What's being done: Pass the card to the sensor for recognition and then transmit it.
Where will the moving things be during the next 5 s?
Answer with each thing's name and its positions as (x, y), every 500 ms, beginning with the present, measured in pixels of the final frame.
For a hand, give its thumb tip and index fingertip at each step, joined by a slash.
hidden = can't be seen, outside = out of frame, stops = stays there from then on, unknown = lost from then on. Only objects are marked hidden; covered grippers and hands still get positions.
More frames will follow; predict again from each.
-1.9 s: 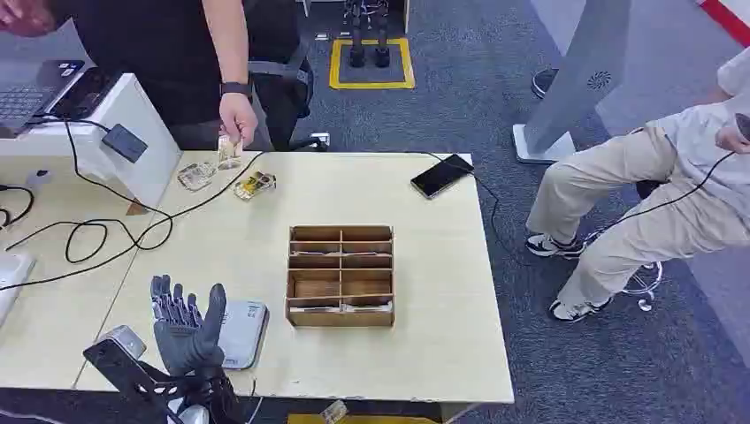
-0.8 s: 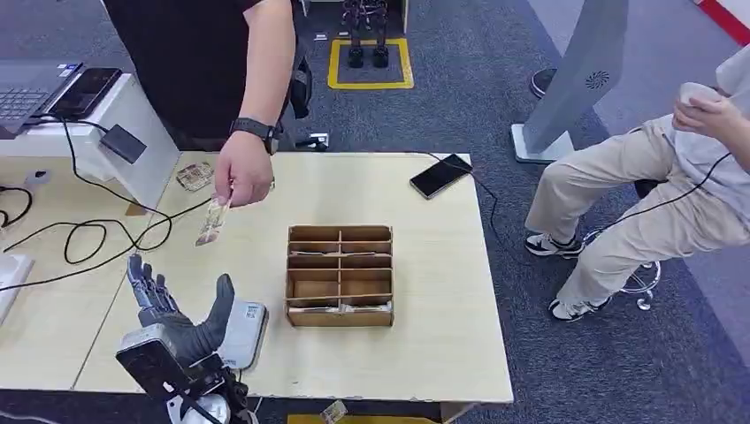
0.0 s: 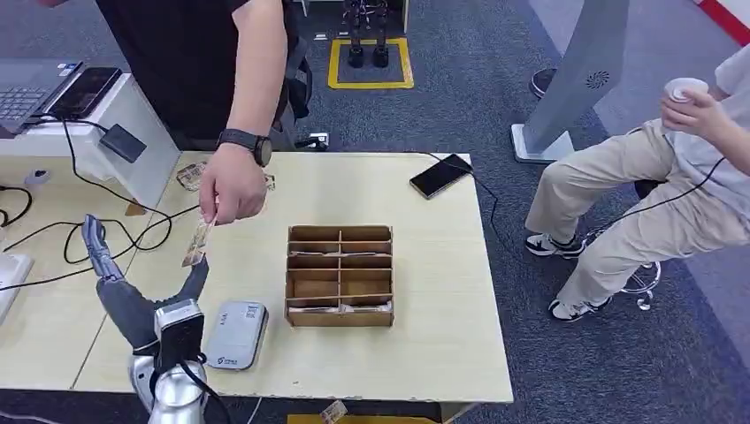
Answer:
printed card: (198, 241) (168, 234) (108, 233) (110, 228) (111, 228) (103, 247) (95, 267) (117, 275) (165, 279) (210, 294) (229, 303)
grey card reader: (237, 335) (237, 335) (237, 335) (237, 335) (237, 333) (237, 326) (237, 318) stops
robot hand: (203, 255)/(93, 218) (172, 240)/(60, 204) (117, 230)/(107, 225) (116, 229)/(105, 223) (114, 232)/(103, 224) (110, 247)/(101, 240) (107, 263)/(99, 255) (131, 272)/(125, 264) (176, 281)/(174, 272) (218, 295)/(216, 286) (231, 306)/(230, 297)
standing person's right hand (with watch): (207, 220)/(220, 223) (180, 216)/(193, 219) (131, 207)/(144, 212) (226, 220)/(240, 223) (295, 232)/(309, 236) (263, 243)/(272, 259) (231, 253)/(235, 281) (235, 240)/(243, 261) (253, 220)/(267, 230) (256, 214)/(268, 224) (278, 201)/(295, 219)
seated person's hand: (684, 91)/(662, 101) (689, 91)/(668, 97) (687, 94)/(667, 102) (676, 115)/(657, 125) (666, 136)/(648, 146) (654, 151)/(640, 162) (643, 167)/(632, 178) (632, 172)/(624, 182) (624, 172)/(617, 181) (621, 176)/(614, 185) (621, 179)/(613, 188)

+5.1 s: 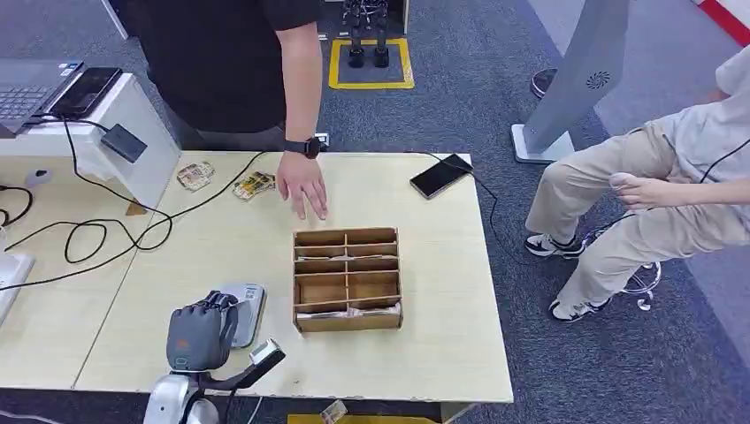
printed card: (232, 305) (240, 307) (246, 306) (252, 305) (211, 269) (238, 275) (272, 211) (281, 204) (261, 186) (198, 174) (193, 178)
robot hand: (233, 308)/(232, 299) (248, 312)/(247, 301) (254, 310)/(253, 301) (259, 309)/(258, 300) (216, 272)/(213, 264) (207, 237)/(191, 208) (184, 212)/(175, 206) (212, 203)/(143, 167) (218, 208)/(135, 182) (235, 234)/(201, 224) (245, 263)/(205, 229)
standing person's right hand (with watch): (284, 198)/(301, 218) (291, 190)/(309, 211) (294, 187)/(311, 210) (286, 187)/(298, 204) (255, 187)/(271, 211) (200, 205)/(213, 226) (253, 208)/(259, 217) (270, 212)/(283, 214) (257, 185)/(267, 189) (196, 174)/(205, 179) (180, 187)/(191, 190)
standing person's left hand: outside outside outside outside outside outside outside outside (136, 9)/(124, 12) (114, 12)/(101, 15) (71, 8)/(58, 9)
seated person's hand: (621, 179)/(613, 189) (621, 173)/(614, 183) (625, 170)/(616, 179) (657, 128)/(646, 141) (698, 71)/(677, 86) (673, 50)/(655, 63) (669, 55)/(654, 69) (709, 65)/(679, 72) (742, 81)/(712, 90) (745, 85)/(728, 105) (743, 86)/(727, 102)

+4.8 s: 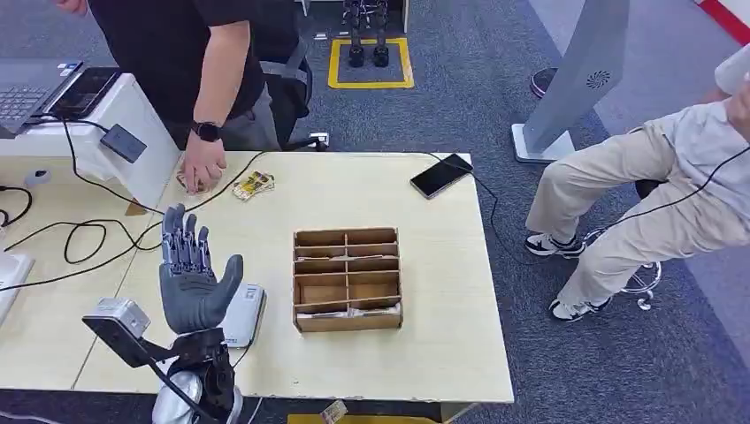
stack of pale printed cards: (193, 177) (178, 183) (175, 182) (172, 182) (169, 182) (159, 108) (150, 34) (152, 36) (154, 38) stops
robot hand: (237, 255)/(204, 228) (257, 274)/(207, 231) (287, 292)/(243, 241) (317, 309)/(279, 250) (347, 327)/(314, 260) (341, 324)/(326, 259) (335, 322)/(339, 259) (331, 313)/(334, 271) (328, 304)/(330, 282) (330, 302)/(333, 285) (333, 301)/(338, 277)
standing person's right hand (with watch): (189, 185)/(197, 190) (168, 190)/(183, 190) (167, 185)/(180, 188) (167, 181)/(177, 186) (166, 177)/(175, 184) (159, 95)/(161, 117) (152, 14)/(148, 50) (156, 15)/(150, 54) (159, 16)/(153, 58) stops
standing person's left hand: (84, 9)/(71, 11) (52, 6)/(39, 6) (54, 8)/(40, 7) (55, 10)/(41, 9) (57, 12)/(42, 11) (110, 19)/(96, 29) (163, 27)/(149, 48) (165, 29)/(151, 51) (167, 31)/(154, 54) (168, 35)/(155, 58) (166, 37)/(154, 60)
seated person's hand: (745, 87)/(729, 105) (741, 84)/(724, 97) (730, 87)/(713, 98) (719, 91)/(702, 100) (708, 94)/(691, 101) (701, 98)/(684, 107) (694, 103)/(676, 112) (693, 106)/(675, 116) (692, 109)/(674, 119) (691, 109)/(674, 118) (696, 104)/(679, 114)

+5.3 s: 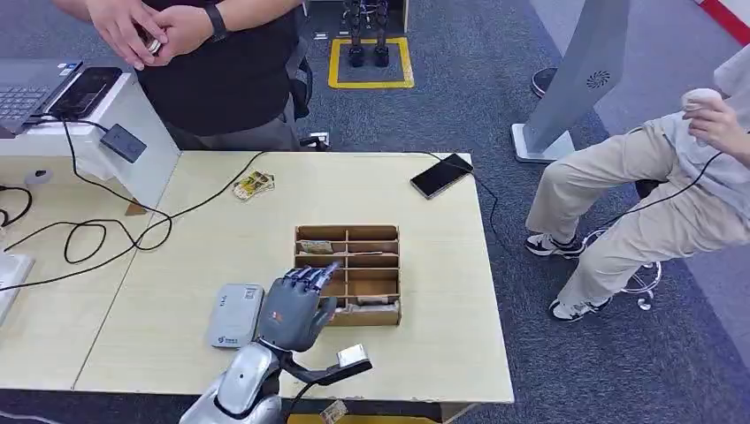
stack of pale printed cards: (152, 45) (151, 43) (151, 39) (158, 39) (161, 39) (160, 39) (159, 37) (157, 34) (159, 33) stops
robot hand: (333, 300)/(337, 264) (340, 309)/(325, 252) (299, 305)/(266, 250) (304, 319)/(290, 268) (333, 331)/(324, 277) (344, 337)/(351, 282) (338, 332)/(341, 276) (333, 328)/(331, 269) (323, 324)/(316, 265) (316, 315)/(320, 301) (329, 315)/(335, 303)
standing person's right hand (with watch): (154, 19)/(156, 63) (152, 19)/(156, 62) (213, 98)/(217, 126) (309, 222)/(319, 232) (300, 214)/(312, 226) (294, 206)/(305, 222) stops
standing person's left hand: (165, 39)/(152, 61) (165, 39)/(154, 60) (168, 32)/(154, 55) (173, 22)/(161, 53) (175, 19)/(166, 54) (174, 19)/(166, 54) (171, 17)/(164, 51) (169, 14)/(162, 49) (172, 14)/(164, 47) stops
seated person's hand: (703, 100)/(686, 110) (712, 102)/(695, 114) (718, 96)/(700, 109) (725, 92)/(708, 103) (701, 103)/(683, 113) (679, 116)/(662, 124) (672, 121)/(654, 129) (665, 127)/(647, 134) (668, 129)/(649, 137) stops

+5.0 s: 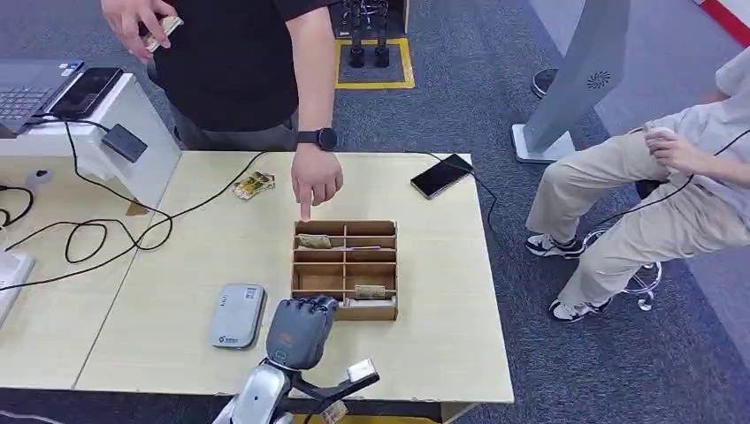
robot hand: (329, 315)/(335, 303) (332, 324)/(333, 283) (319, 324)/(311, 267) (300, 321)/(287, 263) (301, 332)/(295, 276) (310, 338)/(306, 280) (315, 334)/(308, 275) (320, 331)/(310, 270) (327, 331)/(319, 271) (333, 331)/(328, 273) (334, 334)/(329, 274)
seated person's hand: (664, 134)/(648, 143) (668, 134)/(651, 143) (669, 136)/(653, 145) (670, 138)/(653, 148) (670, 139)/(653, 149) (666, 138)/(650, 146) (660, 135)/(645, 143) (655, 132)/(640, 139) (650, 132)/(635, 140) (643, 136)/(628, 144) (643, 136)/(628, 144)

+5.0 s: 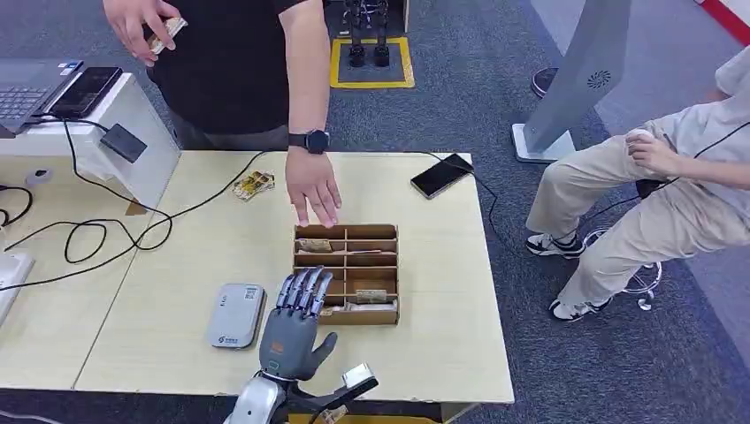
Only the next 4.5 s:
printed card: (314, 310) (314, 310) (315, 309) (322, 312) (308, 297) (256, 248) (220, 200) (187, 132) (134, 12) (138, 13)
stack of pale printed cards: (168, 35) (168, 35) (168, 34) (154, 25) (138, 15) (138, 13) (130, 10) (122, 10) (129, 19) (138, 14)
robot hand: (334, 334)/(329, 274) (329, 327)/(328, 288) (317, 316)/(320, 303) (322, 317)/(326, 305) (302, 300)/(305, 290) (243, 254)/(241, 245) (211, 209)/(202, 197) (205, 173)/(177, 154) (215, 173)/(136, 152) (170, 175)/(79, 167)
standing person's right hand (with watch): (292, 203)/(304, 226) (292, 203)/(304, 226) (292, 203)/(305, 226) (289, 194)/(306, 217) (293, 183)/(314, 207) (271, 189)/(300, 218) (237, 176)/(258, 198) (203, 120)/(203, 134) (147, 8)/(138, 29) (152, 9)/(148, 39)
standing person's left hand: (179, 14)/(173, 48) (179, 14)/(173, 48) (181, 14)/(175, 48) (170, 8)/(159, 38) (159, 2)/(144, 27) (152, 7)/(141, 30) (138, 9)/(131, 32) (127, 6)/(120, 33) (134, 12)/(119, 37) (157, 14)/(144, 33)
seated person's hand: (643, 136)/(628, 144) (639, 139)/(623, 148) (640, 139)/(624, 148) (669, 109)/(652, 119) (701, 69)/(683, 81) (698, 46)/(669, 57) (693, 34)/(651, 46) (698, 36)/(649, 48) (728, 52)/(686, 65) (743, 56)/(727, 71)

